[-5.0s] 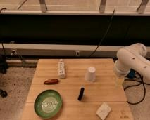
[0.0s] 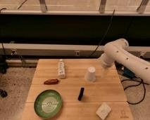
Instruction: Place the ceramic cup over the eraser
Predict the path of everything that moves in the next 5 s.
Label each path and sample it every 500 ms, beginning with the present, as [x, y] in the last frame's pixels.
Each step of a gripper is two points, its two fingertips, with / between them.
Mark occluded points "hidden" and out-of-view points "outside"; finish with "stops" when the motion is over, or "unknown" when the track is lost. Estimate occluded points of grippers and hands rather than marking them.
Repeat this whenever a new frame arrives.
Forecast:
robot's right gripper: [102, 77]/[98, 62] [100, 77]/[96, 63] [99, 78]/[95, 63] [97, 78]/[93, 64] [96, 78]/[92, 64] [95, 78]/[90, 65] [94, 78]/[90, 65] [94, 79]/[89, 66] stops

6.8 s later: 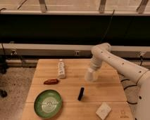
white cup: [90, 74] [90, 75] [90, 75] [89, 71] [87, 69] [85, 71] [84, 73] [85, 79] [83, 84] [82, 86] [82, 89]
robot's right gripper: [93, 80]/[88, 68] [91, 76]/[88, 71] [90, 73]/[89, 73] [89, 69]/[89, 68] [87, 66]/[86, 65] [84, 68]/[84, 67] [84, 72]/[84, 71] [85, 77]/[84, 76] [84, 82]/[83, 81] [83, 84]/[82, 83] [82, 87]/[82, 86]

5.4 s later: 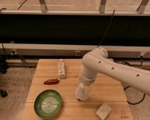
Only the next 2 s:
white cup: [82, 92] [82, 93] [82, 94] [81, 95] [81, 95]
robot's right gripper: [83, 88]/[82, 87] [82, 89]/[81, 88] [82, 91]/[81, 90] [83, 96]/[79, 89] [86, 100]/[77, 85]

